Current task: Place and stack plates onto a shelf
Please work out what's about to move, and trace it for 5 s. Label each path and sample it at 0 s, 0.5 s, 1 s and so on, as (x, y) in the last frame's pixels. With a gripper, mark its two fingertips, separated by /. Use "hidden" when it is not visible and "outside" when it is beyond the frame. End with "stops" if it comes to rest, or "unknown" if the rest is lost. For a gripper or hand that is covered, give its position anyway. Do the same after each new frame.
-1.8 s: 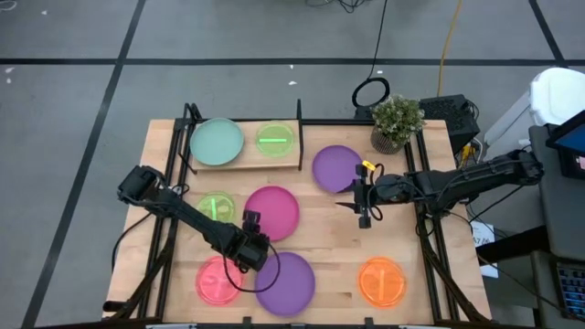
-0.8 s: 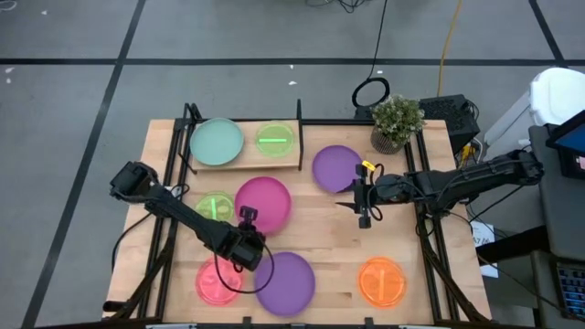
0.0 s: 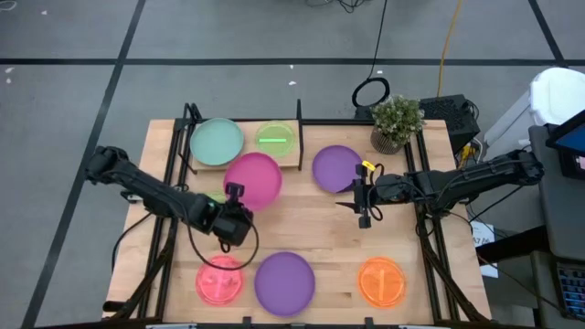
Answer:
magenta plate: (252, 181) (247, 153) (226, 131) (217, 129) (215, 132) (217, 137) stops
robot's left gripper: (247, 209)/(247, 209) (243, 181)/(243, 182) (233, 158)/(233, 159) (228, 151)/(228, 151) (228, 152)/(229, 153) (229, 154)/(229, 155) (230, 153)/(231, 154) (230, 151)/(233, 155) (228, 149)/(235, 156) (236, 163)/(242, 172) (233, 213)/(236, 225)

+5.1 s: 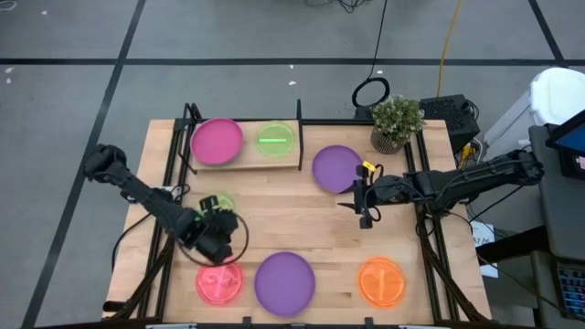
translucent green plate: (215, 211) (215, 211) (215, 211) (216, 211) (223, 208) (231, 205) (245, 186) (255, 157) (269, 140) (275, 135) (277, 135)
robot's left gripper: (230, 218)/(234, 230) (224, 228)/(226, 239) (221, 227)/(223, 233) (218, 225)/(220, 230) (220, 226)/(220, 226) (229, 225)/(229, 225) (247, 209)/(247, 209) (253, 176)/(253, 176) (266, 157)/(265, 157) (271, 154)/(271, 154) (272, 153)/(272, 153)

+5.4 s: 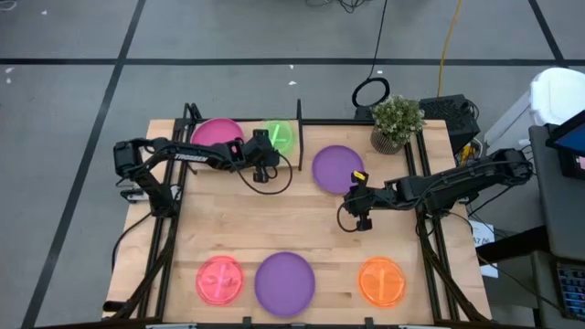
purple plate: (337, 168) (337, 168) (337, 168) (337, 168) (338, 169) (330, 175) (320, 199) (315, 212) (314, 214) (313, 215) (313, 207)
robot's left gripper: (273, 154)/(273, 154) (274, 151)/(274, 159) (278, 161)/(280, 170) (283, 174)/(285, 184) (285, 178)/(287, 188) (290, 187)/(291, 197) (297, 209)/(295, 220) (294, 223)/(290, 234) (296, 221)/(293, 228) (296, 228)/(295, 230) (295, 227)/(295, 228)
robot's right gripper: (342, 205)/(342, 197) (341, 206)/(340, 198) (341, 200)/(341, 193) (339, 195)/(339, 190) (338, 192)/(338, 191) (335, 200)/(335, 200) (334, 222)/(334, 222) (333, 234)/(332, 234) (333, 234)/(333, 234) (333, 233)/(332, 232) (327, 227)/(324, 218)

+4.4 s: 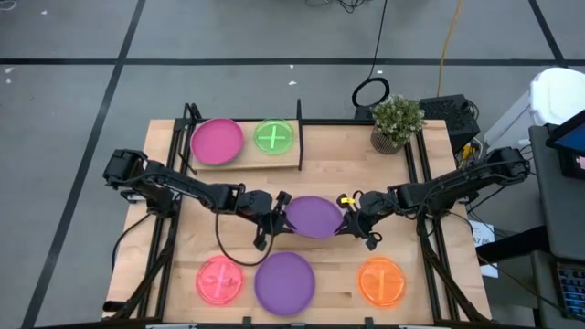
purple plate: (314, 217) (313, 208) (314, 212) (307, 209) (287, 199) (255, 167) (240, 152) (230, 142) (222, 134) (219, 137) (216, 140)
robot's left gripper: (296, 227)/(295, 230) (296, 227)/(295, 228) (297, 234)/(296, 235) (291, 233)/(291, 235) (274, 230)/(273, 231) (256, 192)/(256, 193) (240, 163)/(240, 165) (231, 153)/(232, 155) (235, 151)/(236, 152) (231, 153)/(232, 154) (231, 153)/(232, 156)
robot's right gripper: (334, 234)/(333, 234) (328, 229)/(325, 221) (327, 221)/(325, 207) (338, 224)/(336, 205) (344, 222)/(342, 209) (343, 217)/(342, 213) stops

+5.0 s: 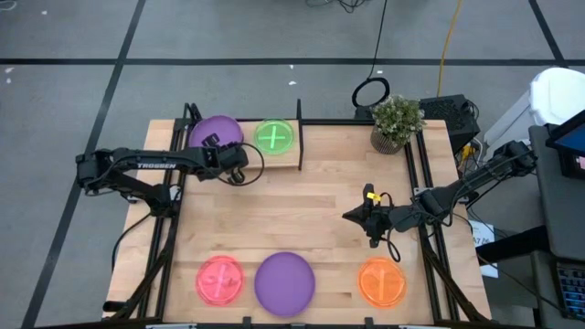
translucent orange plate: (381, 281) (381, 281) (381, 281) (381, 281) (381, 281) (381, 281) (381, 281) (381, 281) (378, 272) (374, 259) (341, 224)
robot's left gripper: (231, 153)/(232, 156) (229, 149)/(236, 159) (223, 141)/(234, 154) (239, 165)/(245, 181) (254, 189)/(257, 204) (254, 194)/(256, 208) (254, 193)/(256, 207) (254, 193)/(257, 207) (257, 193)/(260, 208) stops
robot's right gripper: (342, 215)/(342, 215) (342, 221)/(342, 221) (334, 226)/(334, 226) (341, 235)/(341, 235) (368, 272)/(368, 271) (386, 309)/(386, 305) (388, 319)/(387, 310) (388, 313)/(387, 305) (389, 300)/(389, 299) (381, 282)/(381, 282) (349, 244)/(349, 244)

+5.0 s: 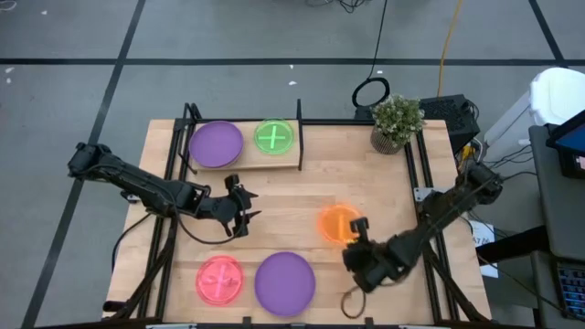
translucent orange plate: (341, 224) (313, 183) (291, 142) (268, 119) (260, 114) (263, 121) (269, 130) (271, 134) (272, 134) (271, 126) (266, 112)
robot's right gripper: (349, 244)/(349, 244) (321, 206)/(321, 206) (295, 163)/(295, 163) (271, 142)/(271, 142) (257, 132)/(257, 132) (263, 138)/(263, 138) (269, 144)/(269, 144) (270, 149)/(270, 149) (270, 150)/(270, 150) (269, 153)/(269, 153) (263, 136)/(263, 136)

